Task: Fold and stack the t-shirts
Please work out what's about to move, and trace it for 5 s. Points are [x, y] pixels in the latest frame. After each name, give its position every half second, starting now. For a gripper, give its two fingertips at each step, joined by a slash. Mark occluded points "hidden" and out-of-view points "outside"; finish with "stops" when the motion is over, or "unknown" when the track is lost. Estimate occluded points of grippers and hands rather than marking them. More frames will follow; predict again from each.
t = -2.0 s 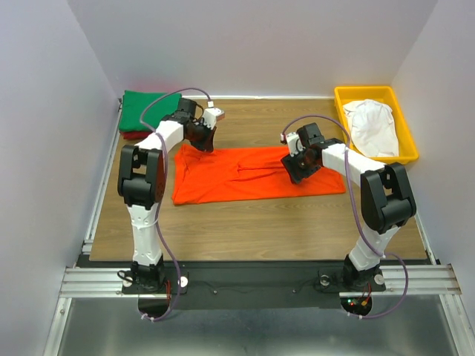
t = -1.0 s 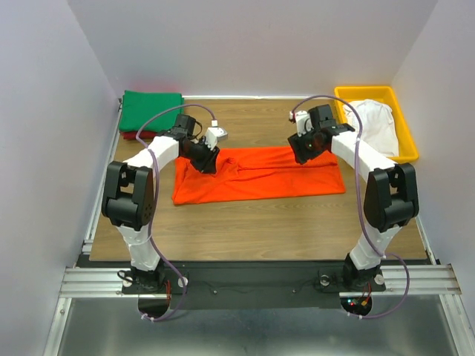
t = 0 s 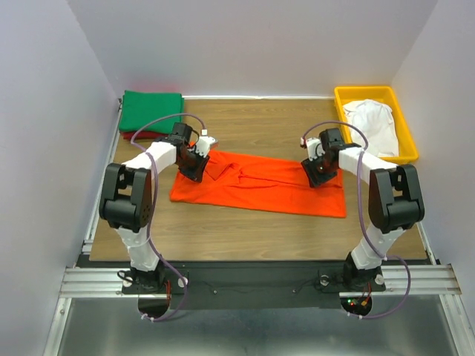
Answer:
orange t-shirt: [258, 184] [259, 177] [259, 181] [257, 184] [251, 182] [248, 181] [248, 181] [248, 173] [247, 165] stops
robot's left gripper: [199, 179]/[202, 181] [213, 142]/[215, 143] [214, 140]/[218, 141] [217, 157]/[218, 157] [230, 142]/[230, 142] [221, 141]/[225, 143] [229, 144]/[232, 146] [230, 138]/[232, 139] [217, 125]/[229, 131] [199, 96]/[215, 116] [211, 204]/[213, 224]
robot's right gripper: [311, 187]/[319, 182] [299, 208]/[306, 204] [276, 208]/[281, 202] [282, 210]/[285, 207] [260, 222]/[263, 220] [268, 154]/[273, 152] [263, 146]/[268, 144] [264, 132]/[269, 130] [257, 125]/[273, 118] [276, 123]/[292, 101] [285, 230]/[288, 212]

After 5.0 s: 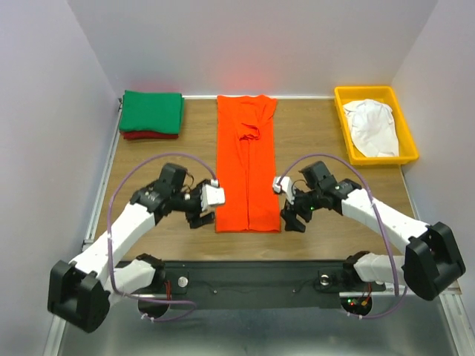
orange t-shirt: [247, 165] [247, 165] [247, 165] [247, 165] [247, 164] [248, 163] [248, 160] [249, 151] [248, 144] stops
robot's left gripper: [211, 201]/[214, 220] [218, 210]/[218, 229] [222, 219]/[220, 232] [223, 221]/[220, 234] [222, 228]/[222, 228] [226, 220]/[226, 220] [228, 206]/[228, 206] [226, 166]/[226, 166] [226, 141]/[226, 141] [215, 144]/[217, 155] [223, 171]/[224, 182]
robot's right gripper: [284, 228]/[288, 211] [278, 224]/[280, 208] [273, 238]/[272, 223] [271, 236]/[271, 224] [271, 227]/[271, 227] [272, 216]/[272, 216] [279, 202]/[279, 202] [275, 167]/[275, 167] [271, 146]/[271, 145] [278, 152]/[281, 142] [269, 183]/[270, 173]

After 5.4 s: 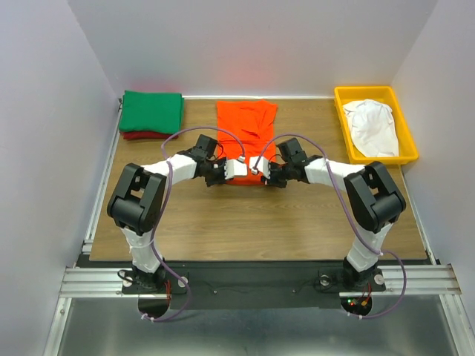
orange t-shirt: [247, 143] [247, 144] [252, 178] [249, 191] [248, 189] [249, 185] [248, 182] [248, 182] [247, 170] [246, 165] [245, 166]
robot's left gripper: [224, 179]/[224, 182] [224, 176]/[224, 176] [227, 195]/[227, 195] [222, 189]/[222, 189] [226, 165]/[226, 165] [228, 164]/[228, 164] [210, 147]/[214, 153] [226, 157]/[231, 159] [222, 152]/[224, 151] [230, 154]/[233, 154] [225, 177]/[228, 176]
robot's right gripper: [266, 184]/[266, 181] [272, 174]/[272, 174] [286, 193]/[286, 193] [281, 186]/[281, 186] [275, 169]/[275, 169] [275, 165]/[275, 165] [281, 143]/[286, 135] [267, 162]/[272, 160] [263, 152]/[268, 152] [252, 158]/[257, 159] [258, 185]/[261, 186]

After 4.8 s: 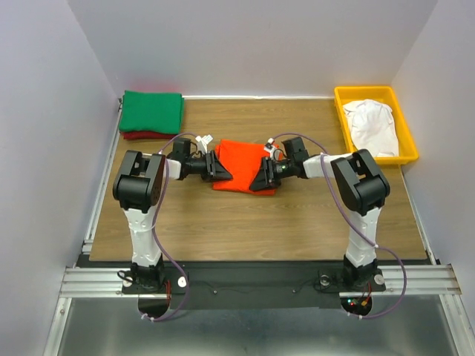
orange t-shirt: [246, 167] [243, 165] [242, 163] [244, 161] [248, 157] stops
robot's left gripper: [229, 178]/[232, 177] [219, 173]/[221, 172] [221, 141]/[223, 140] [206, 140]/[210, 138] [151, 109]/[171, 112] [159, 149]/[177, 147] [165, 162]/[181, 158] [186, 172]/[200, 165] [213, 170]/[223, 160] [223, 163]/[231, 153] [229, 157]/[235, 149]
robot's right gripper: [251, 189]/[255, 190] [263, 183]/[266, 184] [253, 146]/[257, 145] [259, 142]/[264, 142] [224, 163]/[230, 155] [225, 188]/[230, 179] [226, 182]/[226, 182] [226, 175]/[226, 175] [224, 172]/[224, 172] stops

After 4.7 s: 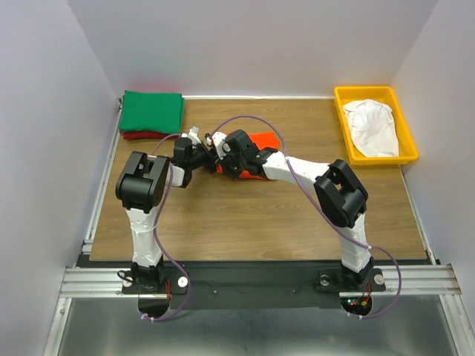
orange t-shirt: [249, 156] [249, 156] [246, 152] [216, 118] [195, 113] [188, 108] [185, 98] [181, 88] [161, 94] [154, 103] [150, 105]
robot's left gripper: [227, 161]/[234, 151] [230, 155]/[236, 147] [230, 144]/[230, 144] [209, 101]/[209, 101] [184, 95]/[185, 95] [181, 88]/[182, 88] [179, 79]/[180, 79] [173, 73]/[174, 73] [152, 79]/[152, 79] [140, 91]/[140, 91] [111, 93]/[127, 94]
robot's right gripper: [223, 173]/[223, 173] [222, 170]/[222, 170] [222, 167]/[239, 153] [265, 148]/[285, 139] [266, 153]/[286, 144] [266, 153]/[285, 144] [266, 154]/[285, 144] [265, 154]/[284, 145] stops

